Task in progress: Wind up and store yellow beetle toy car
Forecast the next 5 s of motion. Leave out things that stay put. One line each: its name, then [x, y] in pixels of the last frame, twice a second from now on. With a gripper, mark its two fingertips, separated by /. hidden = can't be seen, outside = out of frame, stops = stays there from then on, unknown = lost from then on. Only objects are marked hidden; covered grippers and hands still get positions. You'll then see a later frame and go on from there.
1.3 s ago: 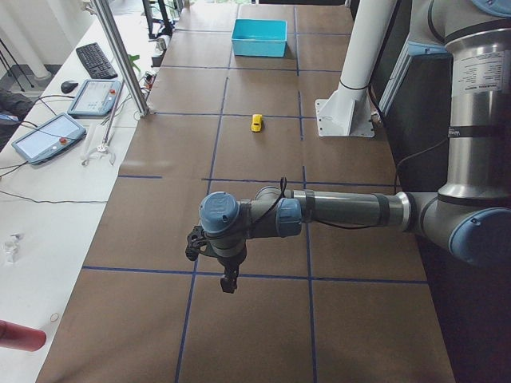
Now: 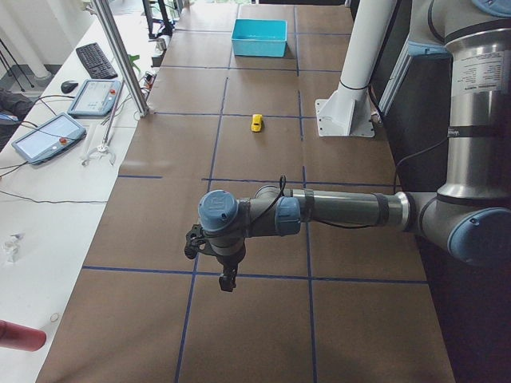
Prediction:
robot's left gripper: [233, 285]/[240, 256] [226, 277]/[235, 248] [225, 229]/[238, 206] [217, 174]/[236, 161] [228, 140]/[249, 134] [250, 128]/[270, 126] [256, 121]/[276, 123] [252, 119]/[271, 121] [248, 117]/[266, 118] stops

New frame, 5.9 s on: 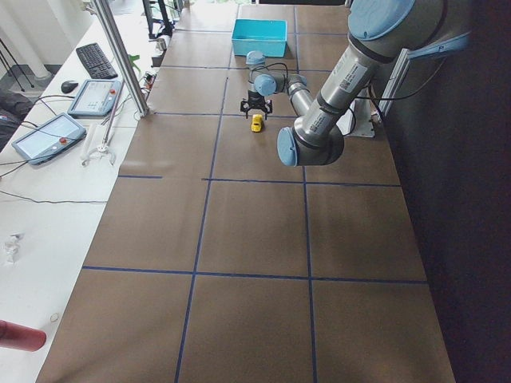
robot's left gripper: [248, 118]/[266, 119] [250, 117]/[267, 118] [253, 119]/[264, 120] [252, 118]/[262, 118] [248, 114]/[257, 115] [245, 111]/[255, 112] [245, 110]/[254, 111] [245, 116]/[254, 117] [243, 122]/[253, 123] [239, 135]/[249, 136] [240, 152]/[250, 153]

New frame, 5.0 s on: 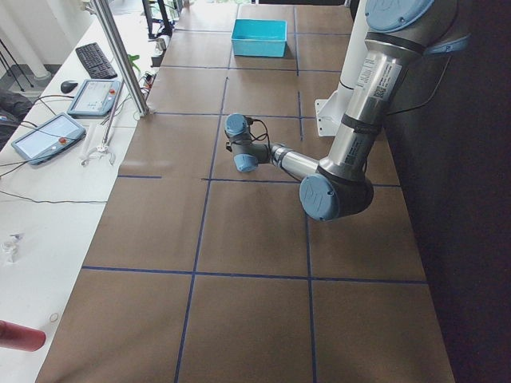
yellow beetle toy car: hidden hidden [257, 111] [262, 87] [268, 64] stops
robot's left gripper: [240, 153]/[251, 154] [234, 160]/[253, 161] [228, 163]/[248, 163] [230, 171]/[250, 164] [227, 179]/[246, 168] [218, 200]/[235, 183] [216, 235]/[231, 214] [234, 266]/[243, 239] [243, 280]/[248, 251] [247, 289]/[251, 260] [247, 290]/[251, 260]
robot's right gripper: [252, 10]/[253, 4] [252, 10]/[252, 4] [253, 10]/[253, 4] [253, 10]/[253, 4] [253, 10]/[253, 4] [253, 10]/[254, 4] [252, 10]/[252, 4] [248, 15]/[245, 8] [255, 29]/[247, 23] [274, 51]/[260, 48] [277, 59]/[262, 59]

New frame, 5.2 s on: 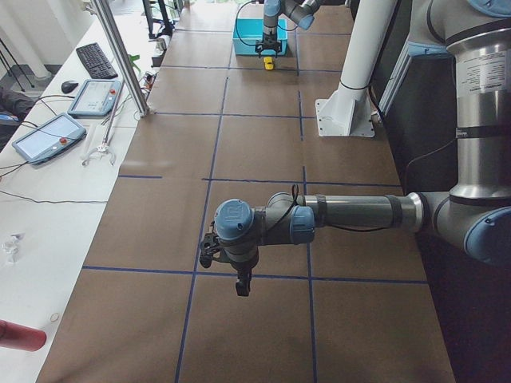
yellow beetle toy car: [268, 63] [268, 63] [267, 60] [266, 55] [264, 43] [261, 31] [260, 31] [260, 36] stops
robot's right gripper: [276, 60]/[262, 61] [276, 63]/[262, 64] [275, 67]/[262, 68] [271, 60]/[263, 61] [270, 41]/[263, 41] [265, 30]/[258, 30] [262, 41]/[256, 41] [263, 45]/[257, 45] [265, 48]/[258, 47] [266, 48]/[256, 48] [266, 38]/[252, 37]

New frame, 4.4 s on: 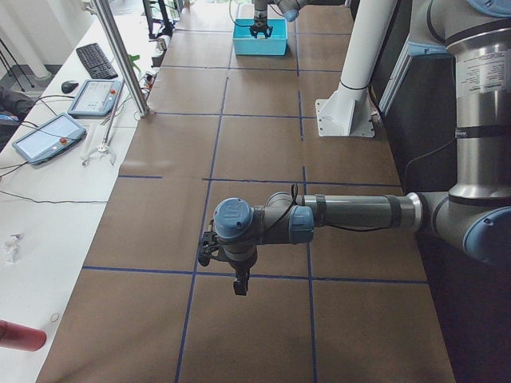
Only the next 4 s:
robot's right gripper: [266, 48]/[257, 48] [267, 43]/[253, 43] [264, 21]/[251, 19] [264, 3]/outside [259, 2]/outside [257, 6]/outside [256, 7]/[257, 2] [258, 4]/outside [259, 3]/outside

